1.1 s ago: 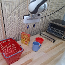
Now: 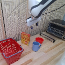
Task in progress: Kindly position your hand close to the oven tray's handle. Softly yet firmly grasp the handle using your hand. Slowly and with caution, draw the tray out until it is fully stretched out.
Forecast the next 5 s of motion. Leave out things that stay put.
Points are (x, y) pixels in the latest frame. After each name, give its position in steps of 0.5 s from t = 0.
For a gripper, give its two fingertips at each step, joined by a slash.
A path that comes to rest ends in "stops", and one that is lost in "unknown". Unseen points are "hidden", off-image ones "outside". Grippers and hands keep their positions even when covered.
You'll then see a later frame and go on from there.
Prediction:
gripper: (37, 25)/(32, 28) (39, 26)/(35, 29) (42, 26)/(39, 30) (47, 27)/(44, 31) (51, 26)/(48, 30) (52, 25)/(49, 30) (53, 27)/(51, 32) (56, 28)/(53, 32) (58, 29)/(55, 33) (58, 29)/(56, 32) (58, 29)/(57, 30)

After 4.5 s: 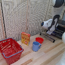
dark metal oven tray: (59, 29) (59, 29) (59, 29) (58, 30) (57, 30) (57, 30) (57, 30) (57, 30) (57, 31) (57, 31) (56, 31)
gripper: (58, 29)/(56, 32) (58, 29)/(57, 30) (58, 30)/(57, 30) (56, 30)/(56, 30) (53, 31)/(53, 31) (53, 31)/(53, 32) (53, 32)/(52, 32) (53, 31)/(52, 32) (52, 33)/(52, 33) (52, 33)/(51, 33) (51, 32)/(49, 34)

